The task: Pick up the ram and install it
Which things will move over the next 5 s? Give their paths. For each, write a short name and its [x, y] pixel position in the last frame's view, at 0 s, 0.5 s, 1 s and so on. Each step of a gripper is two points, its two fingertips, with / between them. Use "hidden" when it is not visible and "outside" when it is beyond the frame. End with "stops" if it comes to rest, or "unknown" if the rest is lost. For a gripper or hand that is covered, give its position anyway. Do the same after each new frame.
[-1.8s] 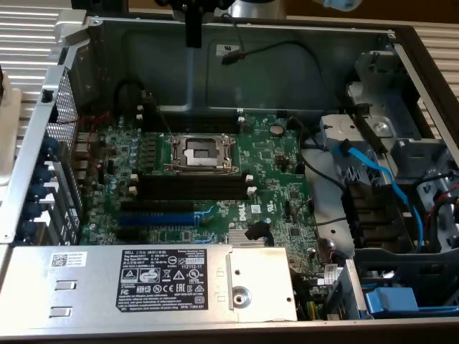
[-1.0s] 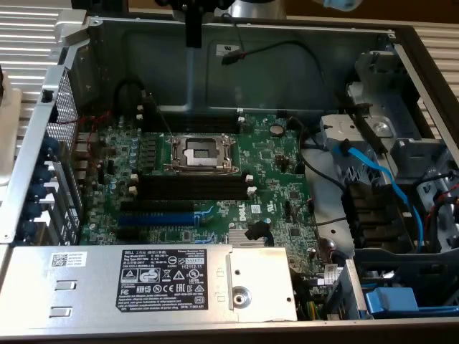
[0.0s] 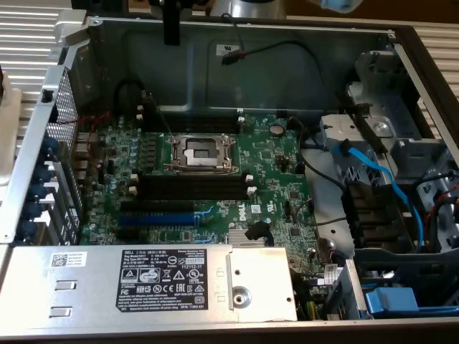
gripper: [171, 44]/[171, 44] [163, 44]/[162, 44] [170, 43]/[170, 43] [156, 32]/[156, 32] [141, 26]/[141, 26] [124, 23]/[124, 23] [107, 21]/[106, 21] [88, 20]/[88, 20] [67, 19]/[67, 19] [46, 17]/[46, 17] [27, 16]/[27, 16]

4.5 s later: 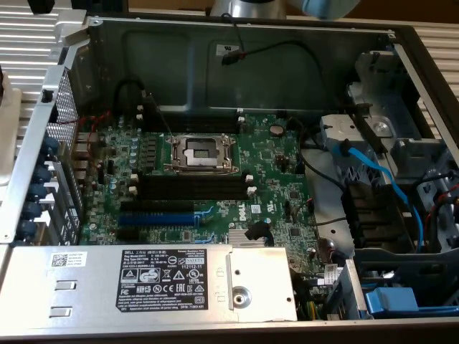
gripper: [46, 17]/[46, 17] [27, 16]/[27, 16] [3, 14]/[3, 14] outside outside outside outside outside outside outside outside

